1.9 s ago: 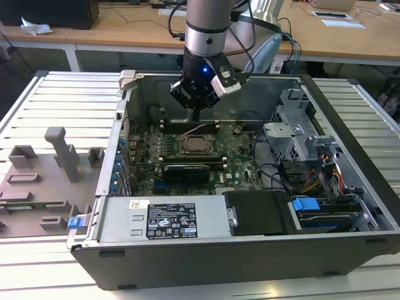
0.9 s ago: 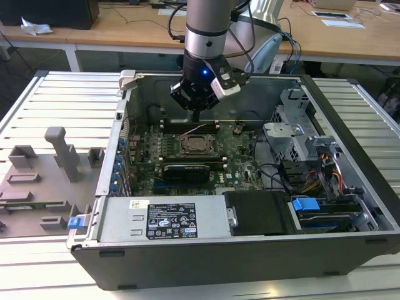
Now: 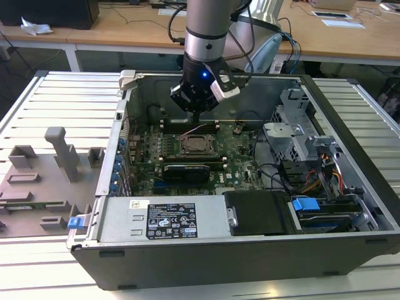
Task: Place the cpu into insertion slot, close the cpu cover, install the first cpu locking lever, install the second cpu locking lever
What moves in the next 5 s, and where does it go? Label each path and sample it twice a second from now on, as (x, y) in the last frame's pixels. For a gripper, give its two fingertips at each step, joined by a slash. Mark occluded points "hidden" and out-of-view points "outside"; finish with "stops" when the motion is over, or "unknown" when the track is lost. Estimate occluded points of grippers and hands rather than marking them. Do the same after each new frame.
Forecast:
gripper: (195, 123)/(195, 123) (194, 122)/(194, 122) (191, 123)/(191, 123) (191, 127)/(190, 127) (192, 129)/(192, 129) (196, 130)/(196, 130) (198, 131)/(198, 131) (199, 132)/(199, 132) (200, 133)/(200, 133) stops

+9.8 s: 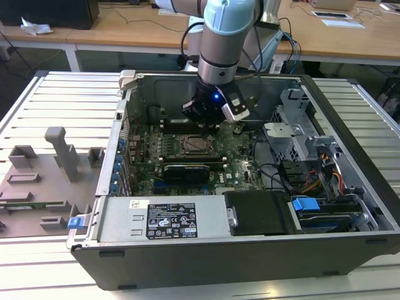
gripper: (204, 133)/(204, 133) (205, 133)/(204, 133) (204, 136)/(204, 136) (204, 140)/(204, 140) (205, 139)/(205, 139) (205, 134)/(205, 134) (206, 129)/(206, 129) (206, 125)/(206, 125) stops

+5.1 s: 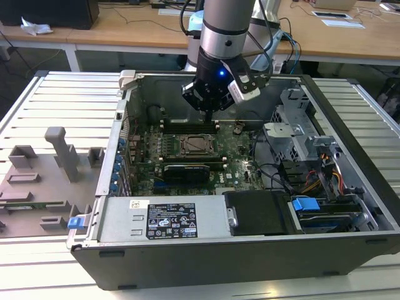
gripper: (207, 122)/(206, 122) (207, 123)/(207, 124) (207, 128)/(207, 128) (207, 134)/(207, 134) (207, 141)/(207, 141) (207, 141)/(207, 141) (207, 140)/(206, 140) (207, 141)/(206, 141) (206, 142)/(206, 142) (206, 144)/(206, 144) (206, 147)/(206, 147)

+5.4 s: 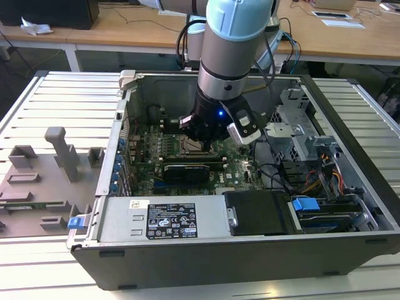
gripper: (206, 149)/(205, 149) (205, 151)/(205, 151) (205, 154)/(205, 154) (205, 152)/(204, 152) (202, 149)/(201, 149) (197, 151)/(197, 151) (191, 153)/(191, 153) (187, 154)/(187, 154) (182, 155)/(181, 155) stops

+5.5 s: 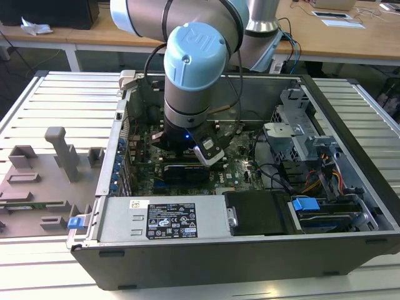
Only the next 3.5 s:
gripper: (179, 154)/(179, 154) (179, 154)/(178, 154) (181, 150)/(181, 150) (188, 149)/(188, 149) (195, 147)/(195, 147) (197, 144)/(197, 144) stops

